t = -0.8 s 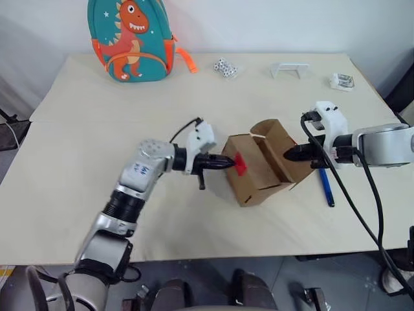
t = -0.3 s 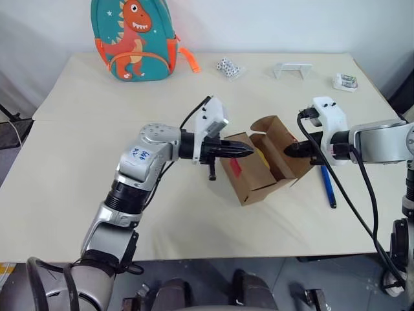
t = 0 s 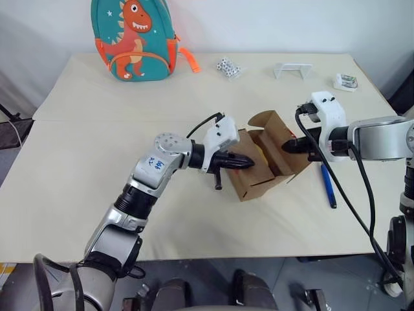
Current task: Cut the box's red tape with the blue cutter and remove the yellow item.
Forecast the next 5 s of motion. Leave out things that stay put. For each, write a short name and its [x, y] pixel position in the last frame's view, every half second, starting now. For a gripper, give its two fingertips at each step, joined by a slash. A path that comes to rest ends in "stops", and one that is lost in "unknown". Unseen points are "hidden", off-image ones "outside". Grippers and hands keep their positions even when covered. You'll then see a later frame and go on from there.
brown cardboard box with red tape: [266, 157] [262, 150] [259, 150] [257, 149] [258, 156] [257, 164] [267, 164] [269, 163] [269, 163] [270, 164] [271, 166]
yellow plush toy: [256, 159] [249, 154] [247, 156] [246, 158] [238, 167] [229, 174] stops
left gripper: [255, 162]/[254, 165] [242, 158]/[241, 161] [231, 163]/[230, 166] [223, 167]/[222, 170] [219, 178]/[217, 180] [215, 188]/[214, 190] [211, 179]/[210, 181] [178, 150]/[180, 159] [158, 149]/[159, 172] [168, 153]/[169, 179] [197, 160]/[199, 182]
right gripper: [281, 146]/[283, 149] [274, 140]/[276, 143] [271, 141]/[273, 144] [272, 140]/[275, 143] [279, 146]/[282, 148] [281, 155]/[283, 157] [274, 152]/[276, 154] [318, 98]/[340, 84] [315, 171]/[331, 140] [307, 201]/[322, 162] [298, 202]/[312, 162]

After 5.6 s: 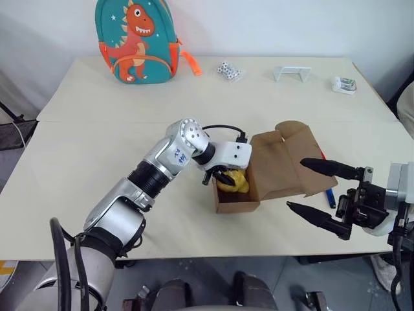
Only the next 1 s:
yellow plush toy: [232, 178] [205, 150] [153, 139]
left gripper: [232, 168]/[235, 185] [204, 141]/[207, 152] [146, 130]/[153, 137]
right gripper: [286, 203]/[299, 162] [289, 197]/[303, 156] [283, 192]/[297, 150]

